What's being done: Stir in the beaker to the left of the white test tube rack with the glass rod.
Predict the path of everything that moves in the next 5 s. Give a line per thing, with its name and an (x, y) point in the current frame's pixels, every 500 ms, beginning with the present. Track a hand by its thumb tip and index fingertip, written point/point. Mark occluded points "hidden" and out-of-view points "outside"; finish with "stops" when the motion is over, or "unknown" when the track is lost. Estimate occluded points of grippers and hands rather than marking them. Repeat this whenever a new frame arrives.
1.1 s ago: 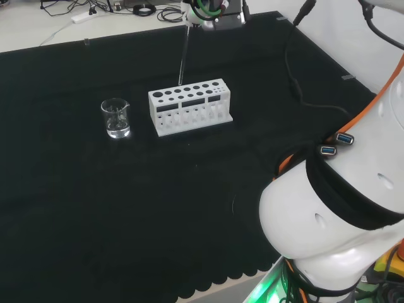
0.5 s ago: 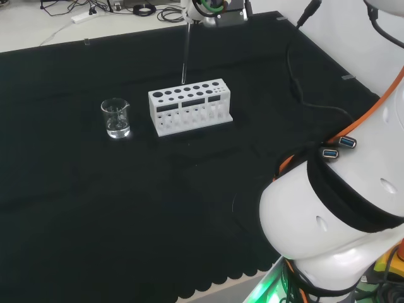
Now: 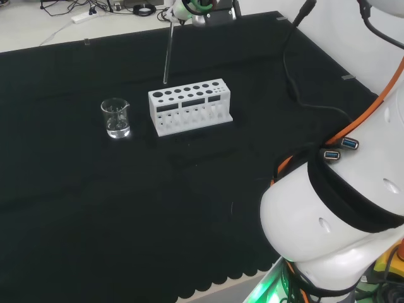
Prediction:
glass rod: (169, 45) (153, 41) (133, 43) (120, 47) (118, 55) (115, 60) (115, 69) (114, 80) (115, 86) (112, 91) (112, 86)
five-fingered robot hand: (173, 20)/(169, 13) (155, 14)/(151, 7) (135, 13)/(131, 6) (121, 17)/(117, 9) (119, 24)/(113, 13) (115, 28)/(110, 19) (115, 38)/(110, 28) (114, 49)/(109, 40) (114, 55)/(109, 47) (111, 61)/(105, 52) (110, 55)/(104, 48)

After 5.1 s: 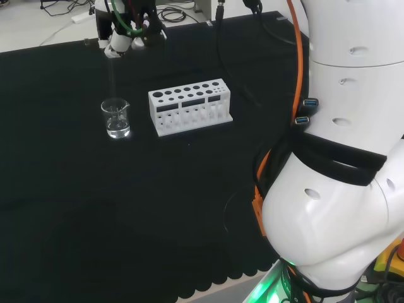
glass rod: (112, 84) (122, 87) (116, 98) (105, 92) (107, 80) (116, 89) (112, 93) (104, 90) (110, 86) (116, 89) (116, 91)
five-fingered robot hand: (110, 54)/(104, 46) (121, 57)/(115, 49) (115, 70)/(108, 63) (102, 62)/(95, 55) (104, 49)/(97, 42) (114, 60)/(107, 52) (110, 64)/(103, 56) (101, 60)/(94, 53) (108, 57)/(100, 49) (114, 59)/(106, 52) (114, 62)/(106, 55)

